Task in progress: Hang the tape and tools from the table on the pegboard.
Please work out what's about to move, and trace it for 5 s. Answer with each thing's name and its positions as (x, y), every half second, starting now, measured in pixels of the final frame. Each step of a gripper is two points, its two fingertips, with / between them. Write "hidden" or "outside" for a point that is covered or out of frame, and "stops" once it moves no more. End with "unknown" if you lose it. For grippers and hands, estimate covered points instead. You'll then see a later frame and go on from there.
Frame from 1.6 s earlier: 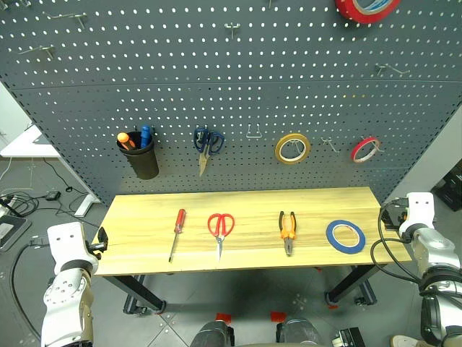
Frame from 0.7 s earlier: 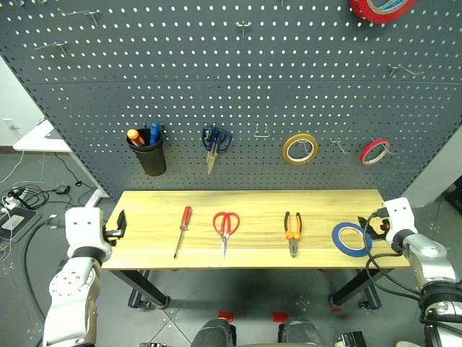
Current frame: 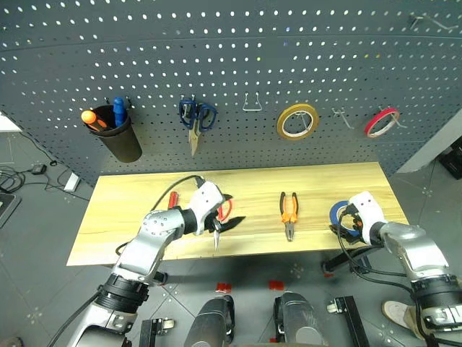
blue tape roll: (348, 218) (350, 217) (351, 205) (350, 154) (358, 121) (349, 125) (350, 120) (351, 115) (349, 111) (346, 112) (342, 112)
orange and black pliers: (289, 215) (291, 214) (293, 212) (290, 210) (290, 210) (290, 210) (289, 206) (288, 201) (285, 193) (263, 126) (237, 40)
red-handled scissors: (219, 217) (219, 214) (219, 213) (219, 213) (219, 213) (219, 213) (218, 210) (216, 207) (214, 206) stops
red-handled screwdriver: (170, 217) (172, 214) (173, 212) (170, 212) (170, 212) (170, 212) (168, 210) (167, 208) (165, 207) stops
left gripper: (246, 216)/(233, 197) (258, 232)/(250, 208) (272, 232)/(265, 205) (289, 179)/(273, 154) (285, 178)/(269, 154) (246, 215)/(236, 190) (237, 226)/(229, 200) (228, 236)/(221, 210) (224, 233)/(216, 208) (214, 199)/(195, 180) (207, 164)/(182, 151)
right gripper: (330, 226)/(353, 215) (336, 227)/(350, 220) (340, 218)/(346, 214) (337, 170)/(343, 168) (340, 148)/(350, 143) (308, 189)/(336, 177) (295, 195)/(321, 187) (283, 201)/(306, 196) (281, 200)/(291, 198) (261, 145)/(270, 142) (236, 71)/(245, 68)

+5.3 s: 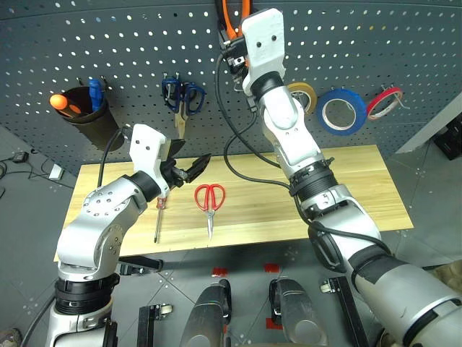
orange and black pliers: (238, 27) (246, 43) (251, 64) (251, 67) (251, 70) (250, 74) (247, 79) stops
red-handled scissors: (210, 205) (210, 202) (212, 202) (212, 203) (212, 204) (211, 205) (209, 206) (204, 181) (199, 150) (191, 129) (184, 117)
left gripper: (212, 154)/(186, 140) (214, 157)/(191, 143) (217, 163)/(193, 150) (220, 187)/(196, 178) (222, 210)/(200, 205) (218, 219)/(202, 217) (210, 219)/(203, 218) (201, 197)/(196, 196) (193, 171)/(189, 170) (187, 149)/(183, 148) (190, 151)/(166, 148)
right gripper: (235, 54)/(245, 52) (240, 70)/(250, 68) (235, 85)/(266, 81) (236, 137)/(263, 127) (238, 188)/(260, 173) (238, 211)/(257, 193) (238, 215)/(256, 196) (236, 198)/(258, 176) (235, 173)/(261, 147) (234, 167)/(261, 142) (233, 162)/(260, 137)

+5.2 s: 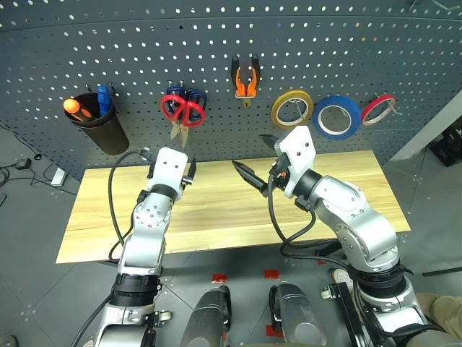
blue tape roll: (336, 117) (334, 116) (335, 114) (334, 112) (334, 115) (329, 128) (321, 129) (312, 127) (305, 129) (300, 132) (294, 136)
orange and black pliers: (245, 80) (243, 78) (243, 75) (240, 72) (242, 76) (247, 92) (238, 95) (228, 96) (222, 100) (218, 106) (213, 112)
red-handled scissors: (181, 115) (178, 118) (176, 115) (172, 114) (175, 117) (186, 126) (180, 128) (170, 131) (166, 135) (163, 140) (160, 146)
red-handled screwdriver: (162, 210) (159, 210) (155, 208) (148, 206) (138, 202) hidden (41, 62) (54, 67) (58, 85) (69, 111) (81, 137)
left gripper: (194, 158)/(157, 153) (178, 194)/(148, 192) (164, 199)/(142, 198) (153, 200)/(141, 199) (122, 175)/(116, 175) (23, 71)/(19, 72) (45, 50)/(36, 53) (58, 59)/(50, 61) (66, 81)/(51, 84) (83, 115)/(56, 119) (99, 149)/(61, 153)
right gripper: (232, 160)/(258, 135) (214, 196)/(237, 168) (206, 211)/(225, 181) (206, 216)/(224, 185) (203, 211)/(221, 178) (188, 191)/(208, 156) (171, 176)/(196, 140) (154, 162)/(184, 127) (164, 154)/(195, 121) (192, 152)/(223, 124) (220, 150)/(250, 127)

